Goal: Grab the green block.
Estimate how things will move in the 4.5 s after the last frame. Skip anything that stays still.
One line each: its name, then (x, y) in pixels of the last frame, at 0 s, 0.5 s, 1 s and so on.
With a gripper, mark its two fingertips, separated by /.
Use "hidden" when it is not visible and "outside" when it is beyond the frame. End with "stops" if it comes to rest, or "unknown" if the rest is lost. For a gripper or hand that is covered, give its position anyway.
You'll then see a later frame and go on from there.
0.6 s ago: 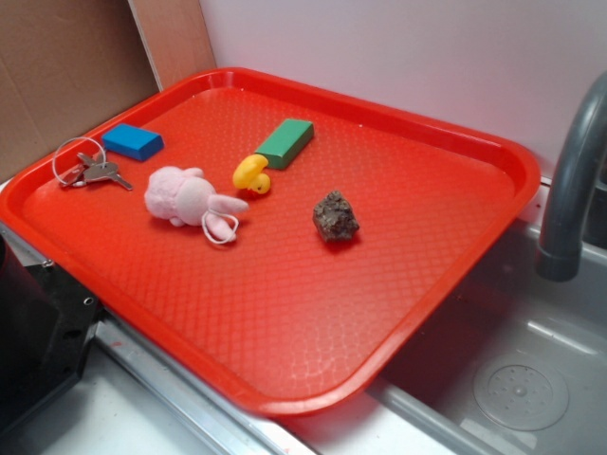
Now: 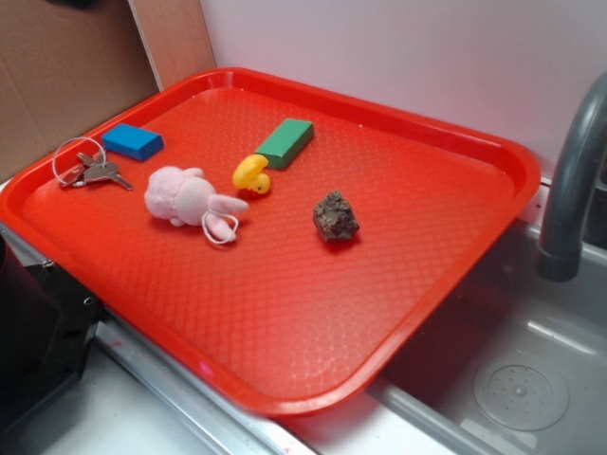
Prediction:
green block: (285, 143) (288, 144) (290, 145) (290, 149) (288, 155) (287, 162) (273, 160) (255, 156) (238, 153) (156, 34)
yellow rubber duck: (251, 175) (251, 175) (251, 175) (249, 176) (246, 178) (243, 180) (232, 184) (221, 190) (209, 195) (227, 194)
pink plush bunny: (192, 201) (192, 201) (192, 201) (192, 201) (192, 201) (192, 201) (186, 204) (179, 209) (173, 213) (174, 211)
robot gripper: outside outside (232, 140)/(289, 143) (228, 139)/(284, 145) (222, 136)/(274, 147) (216, 133)/(265, 149) (212, 138)/(257, 156) (209, 144)/(250, 164) (207, 150)/(243, 172) (128, 34)/(169, 51)

